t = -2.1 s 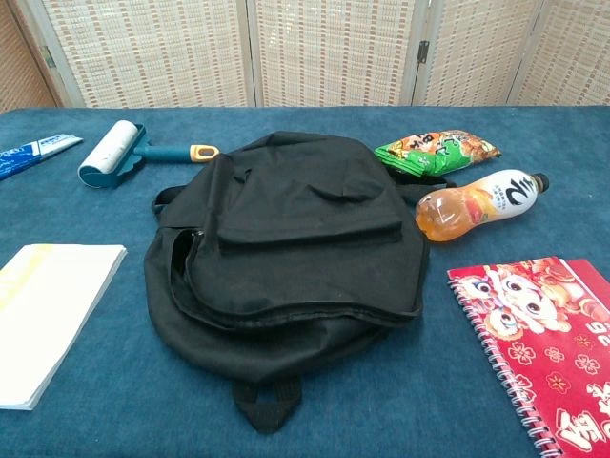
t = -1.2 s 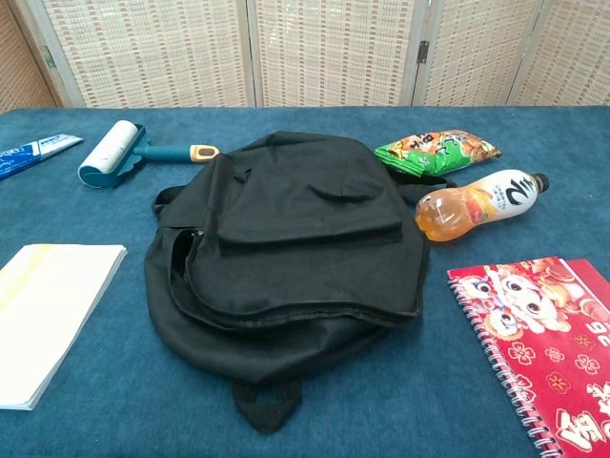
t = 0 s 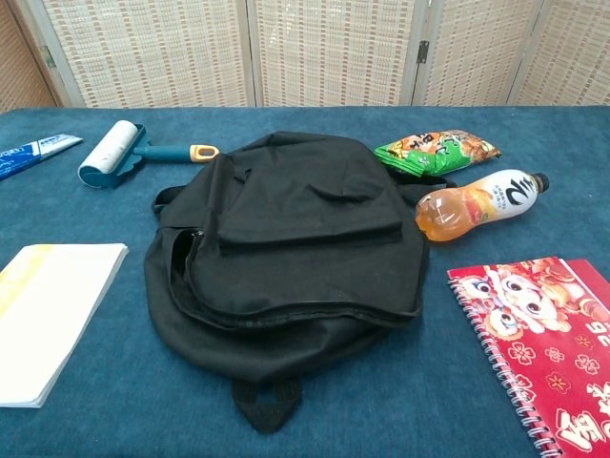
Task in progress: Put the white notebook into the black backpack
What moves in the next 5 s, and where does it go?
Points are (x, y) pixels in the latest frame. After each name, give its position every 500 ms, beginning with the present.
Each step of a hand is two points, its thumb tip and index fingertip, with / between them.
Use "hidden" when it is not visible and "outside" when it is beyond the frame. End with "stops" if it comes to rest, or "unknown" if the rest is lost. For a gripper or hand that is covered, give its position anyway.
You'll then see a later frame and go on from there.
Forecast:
white notebook with yellow stripe: (31, 320) (84, 306) (84, 306) (84, 306) (86, 305) (91, 301) (96, 291) (93, 274) (92, 264) (95, 258) (96, 255)
left robot hand: outside (8, 352)/(71, 236) (0, 329)/(52, 223) (0, 355)/(48, 274) (10, 356)/(75, 278) (21, 350)/(81, 270) (32, 332)/(80, 264) (30, 303)/(73, 236) (29, 290)/(77, 229) (41, 283)/(77, 232) (51, 278)/(68, 239)

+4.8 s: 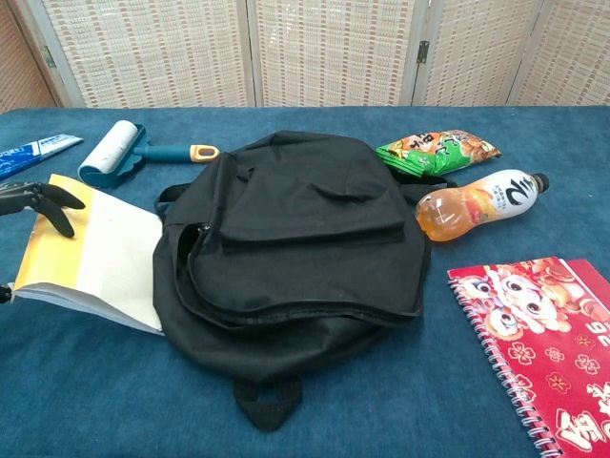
white notebook with yellow stripe: (95, 256) (96, 255) (87, 256) (55, 232) (40, 203) (46, 193) (46, 198) (46, 197) (50, 188) (81, 184) (134, 214)
black backpack: (290, 258) (290, 258) (289, 258) (289, 258) (289, 258) (289, 258) (288, 258) (286, 258) (284, 258) (282, 254) (278, 241)
left robot hand: (48, 279)/(71, 236) (57, 277)/(64, 244) (43, 279)/(54, 250) (14, 248)/(0, 227) (0, 219)/(0, 194) (0, 210)/(0, 186) (0, 215)/(0, 190) (0, 215)/(0, 190) (0, 207)/(0, 179) (8, 206)/(0, 179) (39, 247)/(33, 210)
right robot hand: outside outside outside outside (484, 278)/(404, 156) (381, 320)/(307, 226) (361, 310)/(301, 231) (332, 277)/(303, 250) (308, 239)/(296, 225) (272, 157)/(264, 135) (244, 117)/(240, 97)

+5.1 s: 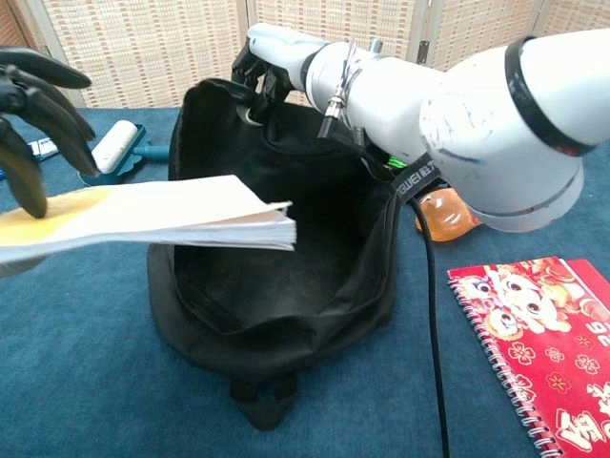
white notebook with yellow stripe: (145, 219) (232, 235) (290, 229) (288, 266) (279, 250) (254, 227) (244, 221) (241, 232) (234, 235) (243, 233) (246, 242)
black backpack: (277, 239) (272, 232) (265, 229) (259, 226) (257, 226) (254, 228) (245, 228) stops
left robot hand: (46, 256)/(39, 216) (135, 267)/(150, 230) (217, 256)/(224, 224) (238, 294)/(245, 272) (240, 278)/(232, 264) (229, 256)/(218, 243) (222, 250)/(211, 236) (213, 265)/(208, 182) (201, 262)/(196, 152) (211, 260)/(218, 156) (202, 273)/(245, 176)
right robot hand: (238, 109)/(235, 90) (221, 94)/(218, 74) (205, 87)/(202, 68) (189, 81)/(185, 63) (180, 81)/(174, 63) (177, 89)/(170, 69) (184, 92)/(178, 72) (195, 94)/(190, 75) (201, 98)/(196, 80) (196, 102)/(191, 83) (202, 107)/(196, 88)

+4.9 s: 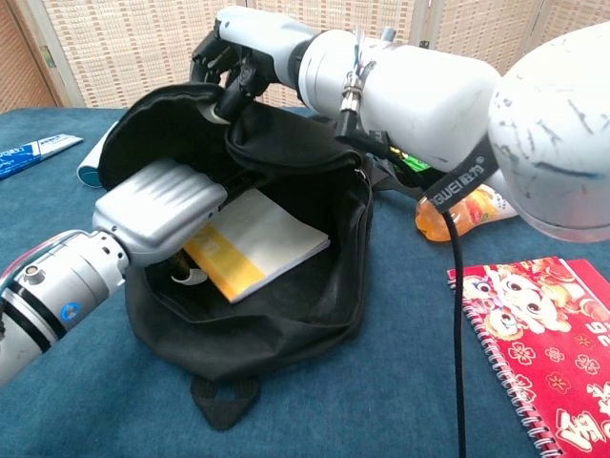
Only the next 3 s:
black backpack: (245, 233) (248, 233) (248, 233) (255, 239) (261, 254) (266, 256) (266, 256)
left robot hand: (208, 274)/(249, 178) (179, 271)/(230, 167) (129, 231)/(146, 102) (34, 220)/(58, 118) outside outside outside
right robot hand: (200, 107)/(194, 88) (209, 107)/(204, 88) (215, 112)/(213, 91) (226, 128)/(221, 95) (225, 184)/(211, 91) (416, 127)/(380, 74) outside

